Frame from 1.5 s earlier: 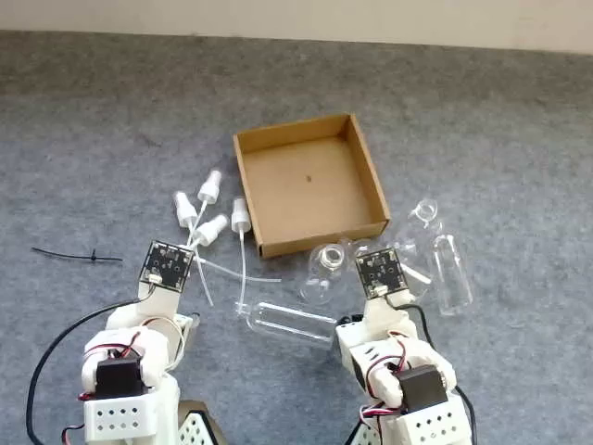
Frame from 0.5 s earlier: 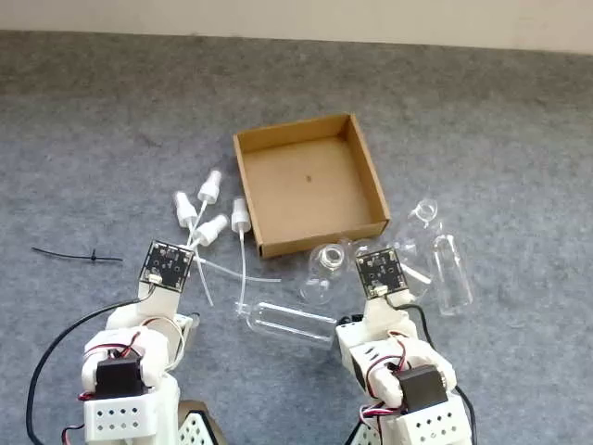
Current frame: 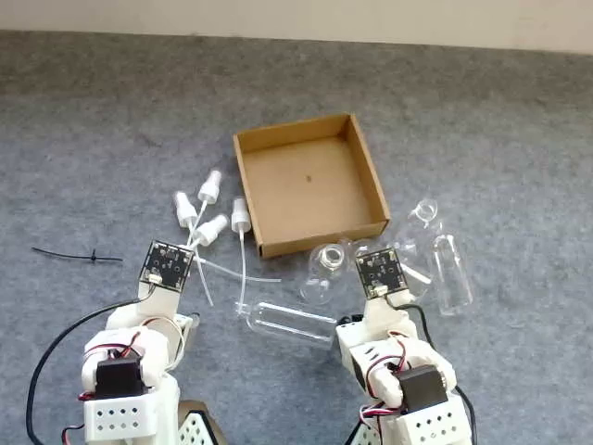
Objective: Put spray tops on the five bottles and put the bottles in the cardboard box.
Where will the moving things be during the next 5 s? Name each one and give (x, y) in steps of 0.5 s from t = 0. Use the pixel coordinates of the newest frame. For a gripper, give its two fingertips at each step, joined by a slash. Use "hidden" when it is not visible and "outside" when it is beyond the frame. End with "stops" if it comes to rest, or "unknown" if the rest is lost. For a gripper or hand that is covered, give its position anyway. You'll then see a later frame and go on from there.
clear plastic bottle: (415, 232) (415, 232) (415, 232) (415, 232) (415, 232) (415, 232) hidden (413, 227) (406, 220) (404, 207) (414, 188)
right gripper: (344, 319)/(356, 316) (344, 319)/(356, 316) (344, 319)/(356, 316) (347, 324)/(357, 319) (372, 305)/(384, 301) (403, 272)/(422, 268) (387, 248)/(434, 242) (381, 233)/(439, 228) (386, 225)/(443, 221) (406, 224)/(457, 224) (418, 218)/(466, 220)

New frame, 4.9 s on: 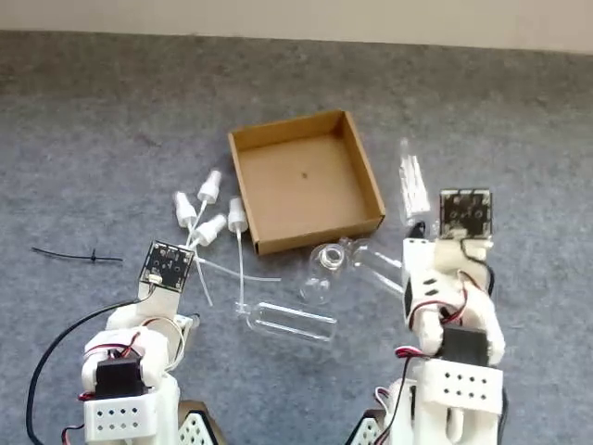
clear plastic bottle: (413, 186) (415, 192) (417, 198) (415, 200) (411, 198) (416, 202) (421, 205) (399, 246) (392, 258) (385, 260) (381, 261)
left gripper: (183, 315)/(196, 317) (183, 315)/(196, 317) (183, 315)/(196, 317) (183, 315)/(196, 317) (176, 309)/(192, 312) (140, 278)/(173, 286) (104, 247)/(155, 261) (111, 207)/(158, 222) (138, 203)/(178, 210) (150, 205)/(183, 206) (160, 207)/(187, 207)
right gripper: (421, 222)/(469, 224) (405, 201)/(457, 202) (389, 181)/(445, 180) (381, 173)/(435, 172) (384, 185)/(432, 183) (388, 202)/(435, 195) (392, 219)/(439, 206) (371, 267)/(415, 247) (365, 282)/(408, 259) (359, 283)/(402, 259) (356, 284)/(398, 259)

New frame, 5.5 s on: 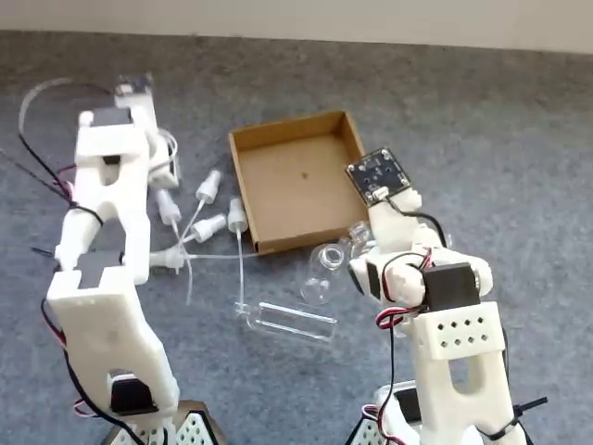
clear plastic bottle: (381, 261) (376, 240) (376, 240) (376, 240) (376, 240) (367, 232) (304, 221) (297, 232) (301, 238) (303, 241) (305, 243)
white spray top with tube: (199, 207) (198, 207) (198, 207) (198, 207) (177, 178) (159, 156) (89, 104) (225, 93) (277, 85) (300, 79) (310, 70)
left gripper: (153, 187)/(170, 188) (111, 132)/(153, 126) (183, 176)/(221, 187) (196, 183)/(225, 198) (180, 153)/(203, 164) (148, 108)/(173, 115) (69, 42)/(117, 45) (209, 26)/(260, 36) (274, 19)/(320, 32) (305, 13)/(347, 27) (318, 7)/(359, 22)
right gripper: (356, 284)/(398, 259) (348, 248)/(391, 228) (348, 248)/(391, 228) (348, 248)/(391, 228) (348, 247)/(391, 228) (338, 236)/(382, 217) (270, 222)/(318, 193) (260, 233)/(307, 202) (263, 237)/(309, 207) (265, 239)/(311, 208) (267, 240)/(312, 209)

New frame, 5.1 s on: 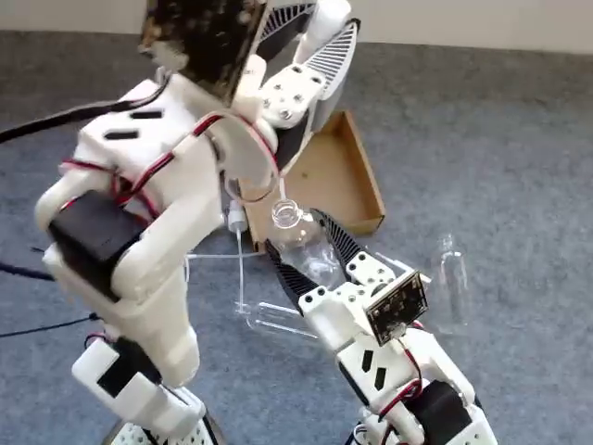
clear plastic bottle: (305, 243) (305, 243) (305, 243) (304, 246) (306, 247) (318, 231) (327, 219) (285, 161) (229, 150) (231, 168) (249, 172)
white spray top with tube: (308, 67) (305, 70) (309, 112) (299, 173) (289, 218) (302, 199) (310, 186) (274, 122) (218, 112) (220, 131) (238, 133)
left gripper: (315, 6)/(357, 21) (311, 9)/(354, 25) (313, 48)/(348, 65) (291, 134)/(325, 145) (271, 188)/(307, 198) (274, 201)/(315, 225) (196, 180)/(246, 198) (174, 202)/(232, 215) (180, 207)/(250, 229) stops
right gripper: (267, 240)/(312, 209) (267, 240)/(312, 209) (267, 240)/(312, 209) (266, 247)/(310, 214) (265, 254)/(309, 218) (286, 233)/(331, 202) (291, 215)/(343, 193) (254, 159)/(304, 146) (204, 157)/(249, 140) (208, 174)/(252, 155) (219, 168)/(266, 151)

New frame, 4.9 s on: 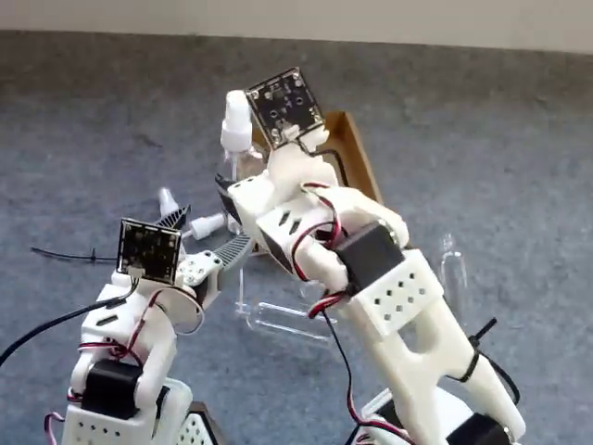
clear plastic bottle: (247, 178) (255, 148) (256, 133) (258, 136) (262, 141) (265, 142) (267, 143) (268, 144) hidden (269, 144) (269, 144)
white spray top with tube: (235, 138) (249, 112) (251, 103) (253, 110) (256, 118) (260, 119) (264, 118) (266, 116) hidden hidden (268, 116)
left gripper: (190, 206)/(255, 236) (161, 210)/(232, 219) (137, 202)/(196, 201) (128, 197)/(179, 194) stops
right gripper: (217, 175)/(264, 158) (228, 139)/(273, 126) (230, 121)/(274, 112) (232, 125)/(276, 116) (236, 132)/(280, 122) (240, 135)/(290, 124) (243, 137)/(298, 125) (244, 129)/(300, 117) (238, 115)/(297, 103) (230, 76)/(295, 66) (254, 93)/(318, 80)

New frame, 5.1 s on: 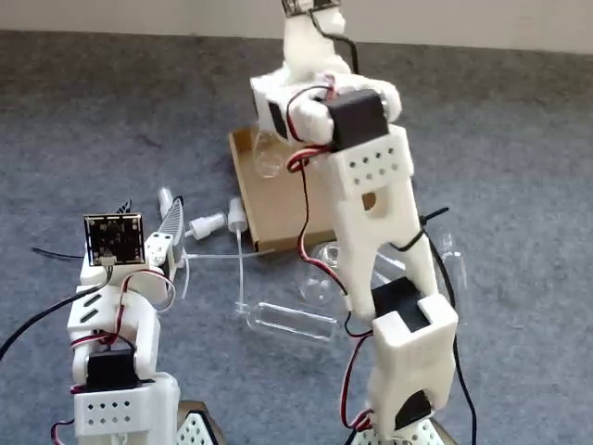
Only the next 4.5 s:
clear plastic bottle: (323, 274) (323, 274) (323, 274) (324, 274) (324, 275) (327, 281) (355, 296) (378, 328) (388, 340) (385, 346)
right gripper: (260, 99)/(324, 85) (312, 158)/(375, 139) (344, 277)/(425, 240) (307, 277)/(384, 242) (296, 256)/(366, 228) (302, 253)/(327, 238) (327, 252)/(341, 243) (346, 286)/(364, 276) (350, 316)/(379, 301) (348, 332)/(384, 313)

